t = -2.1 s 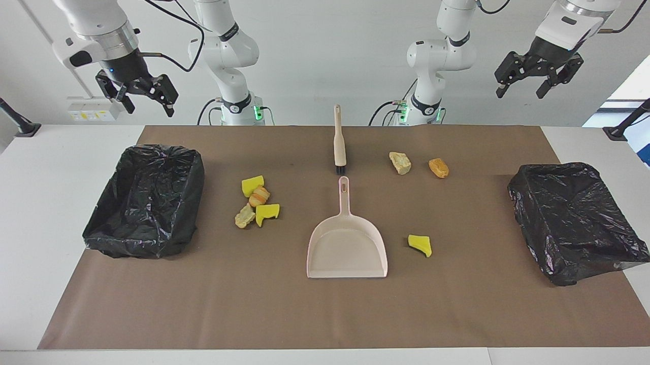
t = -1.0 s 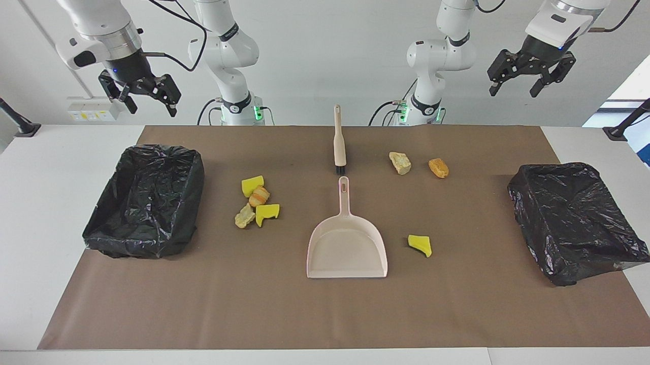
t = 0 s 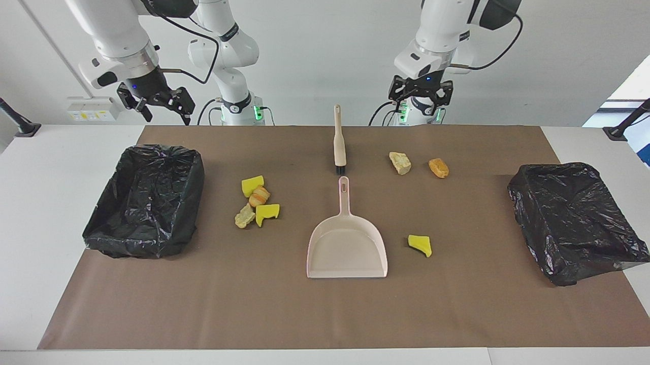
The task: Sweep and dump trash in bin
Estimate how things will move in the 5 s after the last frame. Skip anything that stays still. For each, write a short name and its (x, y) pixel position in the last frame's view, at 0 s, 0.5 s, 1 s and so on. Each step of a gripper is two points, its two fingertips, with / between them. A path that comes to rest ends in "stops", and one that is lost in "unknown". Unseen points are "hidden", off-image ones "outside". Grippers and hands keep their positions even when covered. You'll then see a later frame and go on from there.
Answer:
pink dustpan: (346, 241) (346, 241) (346, 241) (346, 241) (346, 241) (346, 241) (346, 241) (349, 241) (349, 234) (343, 220) (339, 178)
beige hand brush: (339, 142) (339, 142) (339, 142) (339, 142) hidden hidden hidden hidden (417, 138) (453, 143) (435, 150)
robot's left gripper: (396, 111)/(428, 114) (357, 119)/(384, 123) (333, 116)/(357, 121) (326, 121)/(349, 124) (328, 123)/(350, 126) (333, 127)/(341, 128) (339, 125)/(345, 125) (370, 114)/(377, 113) (401, 122)/(407, 119) (427, 124)/(433, 119) (410, 131)/(416, 127)
robot's right gripper: (152, 120)/(187, 124) (169, 150)/(203, 156) (230, 199)/(262, 207) (285, 203)/(315, 209) (323, 202)/(352, 204) (332, 204)/(360, 201) (333, 202)/(361, 199) (339, 202)/(351, 201) (339, 202)/(348, 201) (311, 186)/(319, 181) (297, 158)/(302, 151)

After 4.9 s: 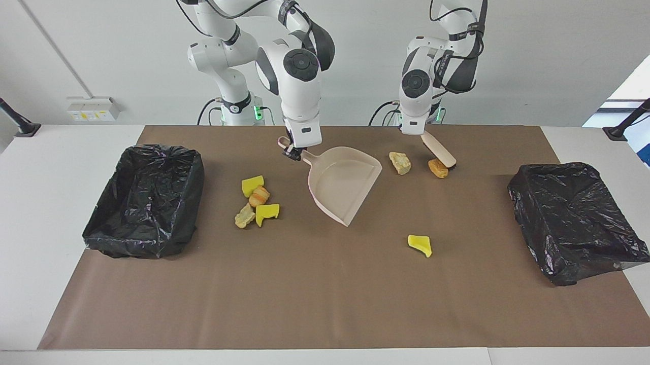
pink dustpan: (340, 179) (329, 168) (330, 170) (332, 171) stops
beige hand brush: (437, 148) (420, 164) (409, 178) (411, 181) (422, 173) (409, 173) (380, 176) (362, 162) (394, 157) (393, 160) (392, 164)
orange bread piece: (439, 167) (412, 178) (398, 185) (388, 187) (385, 189) (383, 188) (365, 184) (324, 176) stops
pale bread piece: (400, 162) (399, 162) (392, 166) (392, 167) (393, 165) (392, 165) (388, 164) (387, 163) (386, 165) (382, 168) (377, 170)
robot's left gripper: (412, 130)/(418, 125) (397, 146)/(403, 142) (392, 155)/(399, 153) (402, 161)/(409, 161) (411, 144)/(418, 143) (400, 152)/(407, 151) (377, 154)/(384, 155) (357, 139)/(364, 141) (394, 130)/(401, 129) (397, 130)/(403, 128) (376, 145)/(382, 143)

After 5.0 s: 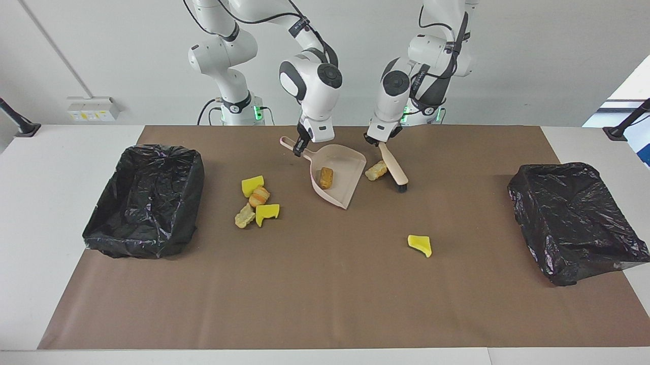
beige hand brush: (392, 164) (363, 163) (369, 169) (396, 185) (444, 227) (454, 247) (415, 223) (375, 193) (377, 181) (389, 175) (398, 170)
pale bread piece: (377, 170) (350, 174) (343, 173) (344, 174) (346, 178) (352, 182) (352, 179) (345, 173) stops
yellow sponge piece: (420, 244) (420, 244) (420, 244) (420, 244) (420, 244) (416, 240) (394, 221) (359, 190) (360, 186) (371, 188) (381, 190)
robot's left gripper: (374, 145)/(381, 143) (358, 142)/(364, 143) (360, 137)/(367, 139) (395, 162)/(403, 163) (450, 202)/(459, 204) (460, 222)/(468, 224) (428, 200)/(435, 203) (387, 168)/(393, 171) (377, 145)/(383, 149) (394, 146)/(401, 149) (400, 143)/(408, 145)

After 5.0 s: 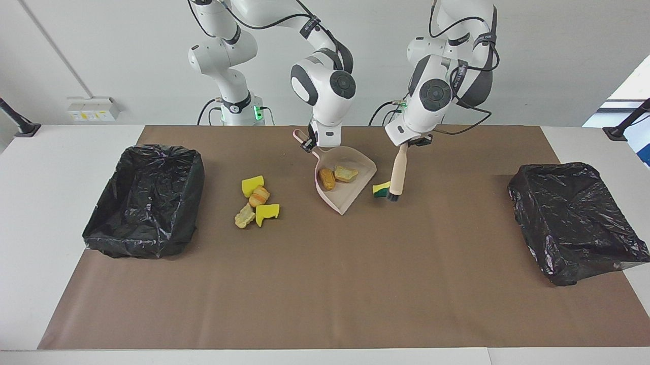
beige hand brush: (398, 170) (389, 166) (394, 172) (409, 187) (370, 170) (362, 158) (372, 140) (372, 126) (371, 125) (371, 129) (374, 132)
yellow sponge piece: (382, 190) (384, 191) (384, 191) (384, 191) (358, 183) (348, 171) (357, 161) stops
robot's left gripper: (400, 143)/(408, 145) (387, 139)/(394, 142) (411, 151)/(419, 152) (405, 162)/(413, 163) (371, 147)/(378, 149) (369, 133)/(376, 135) (377, 113)/(384, 114) (374, 99)/(381, 100) (372, 100)/(378, 101) (365, 107)/(372, 106) (364, 111)/(371, 110)

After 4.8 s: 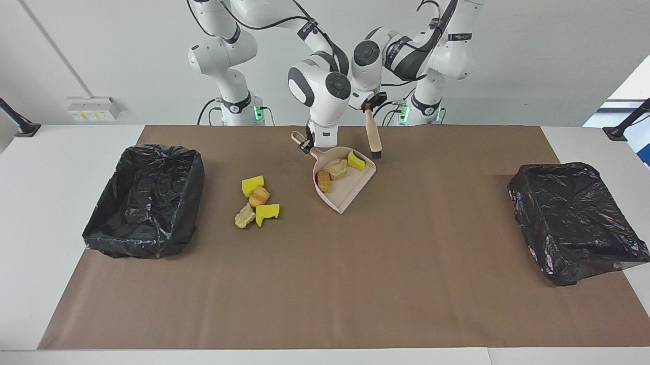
pink dustpan: (340, 175) (338, 174) (307, 165) (246, 157) (170, 151) (116, 159) (92, 169) (85, 168) (87, 153) (162, 180) (236, 207)
beige hand brush: (373, 132) (374, 133) (368, 138) (357, 145) (349, 147) (345, 146) stops
orange bread piece: (323, 180) (321, 179) (287, 171) (224, 165) (145, 161) (95, 169) (103, 186) (134, 218) stops
pale bread piece: (337, 168) (334, 167) (304, 158) (246, 151) (169, 146) (119, 155) (123, 172) (157, 188) stops
yellow sponge piece: (355, 160) (354, 159) (327, 150) (270, 140) (194, 134) (144, 144) (127, 155) (145, 170) stops
robot's left gripper: (364, 111)/(370, 110) (364, 112)/(371, 111) (359, 117)/(366, 116) (346, 126)/(353, 125) (339, 128)/(345, 128) (338, 127)/(344, 127) (330, 127)/(350, 126) (355, 139)/(384, 140) (434, 121)/(469, 123) (489, 108)/(525, 110) (493, 113)/(530, 116)
robot's right gripper: (306, 152)/(311, 147) (306, 151)/(311, 145) (279, 138)/(285, 132) (208, 128)/(217, 122) (127, 123)/(136, 116) (63, 126)/(74, 120) (34, 142)/(42, 134) (25, 144)/(30, 135) (28, 113)/(39, 106) (132, 126)/(145, 125) (231, 161)/(242, 160)

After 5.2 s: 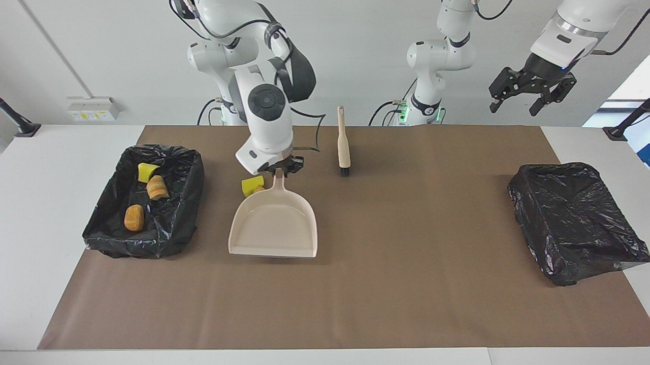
pink dustpan: (273, 221) (326, 240) (349, 242) (351, 245) (351, 245) (351, 245) (351, 245) (351, 245) (351, 246) (352, 249) (370, 249)
robot's left gripper: (495, 110)/(532, 112) (500, 110)/(538, 111) (500, 110)/(538, 111) (499, 110)/(537, 111) (483, 113)/(522, 115) (431, 162)/(468, 169) (376, 202)/(409, 210) (340, 207)/(368, 214) (341, 211)/(364, 216) (355, 216)/(364, 218) (390, 216)/(398, 222)
robot's right gripper: (272, 174)/(282, 174) (329, 198)/(339, 199) (346, 201)/(355, 202) (346, 204)/(359, 204) (334, 195)/(364, 196) (319, 145)/(349, 146) (323, 116)/(349, 116) (330, 116)/(354, 117) (332, 121)/(355, 123) (336, 123)/(350, 124) (338, 122)/(345, 122)

